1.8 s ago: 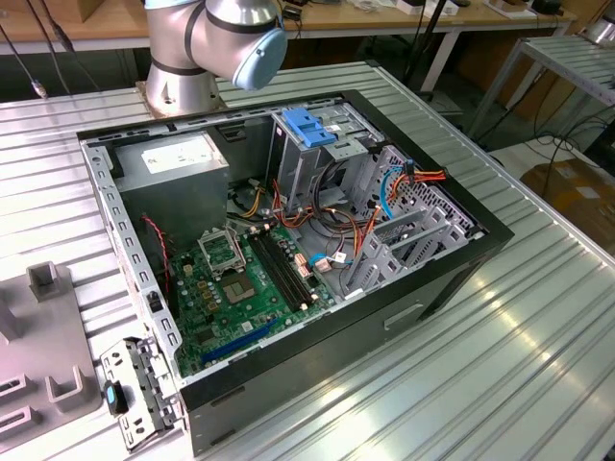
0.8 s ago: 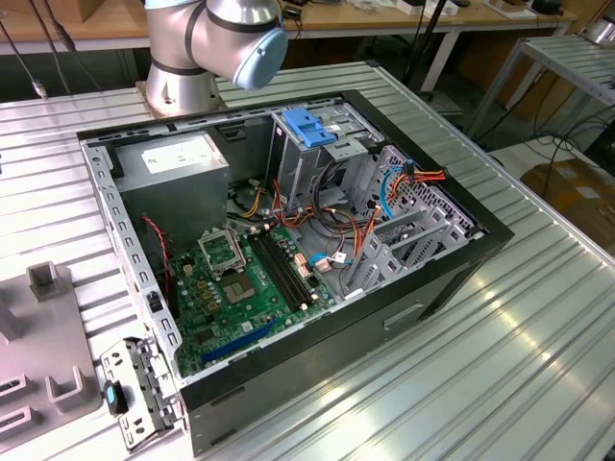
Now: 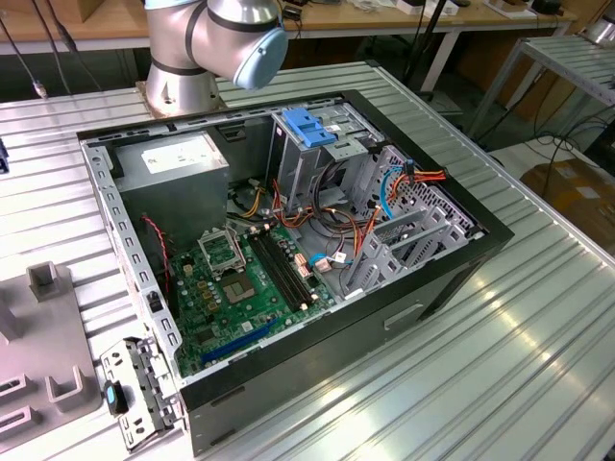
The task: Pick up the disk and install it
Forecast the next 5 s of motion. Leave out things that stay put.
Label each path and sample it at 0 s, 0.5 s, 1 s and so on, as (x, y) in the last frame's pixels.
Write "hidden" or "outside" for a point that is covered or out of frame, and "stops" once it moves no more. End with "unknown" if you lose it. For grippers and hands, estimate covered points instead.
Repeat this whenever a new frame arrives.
hard drive in blue caddy: (3, 158) (5, 156) (7, 154) (8, 152) (9, 152) (11, 152) (12, 152) (16, 141) (19, 130) (22, 120) (26, 112)

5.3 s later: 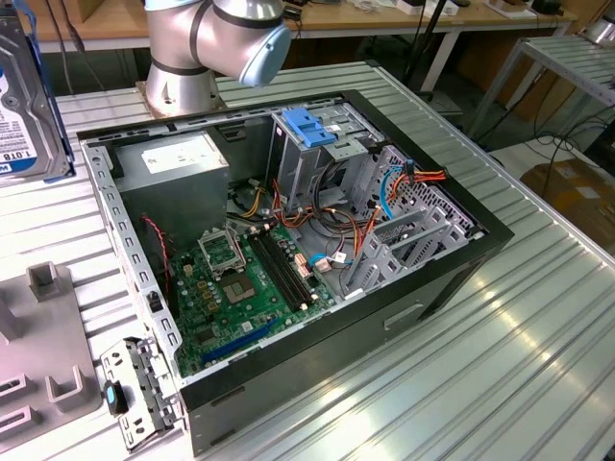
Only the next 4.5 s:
hard drive in blue caddy: (28, 107) (31, 104) (35, 102) (38, 101) (42, 100) (45, 100) (49, 101) (52, 102) (56, 103) (60, 106)

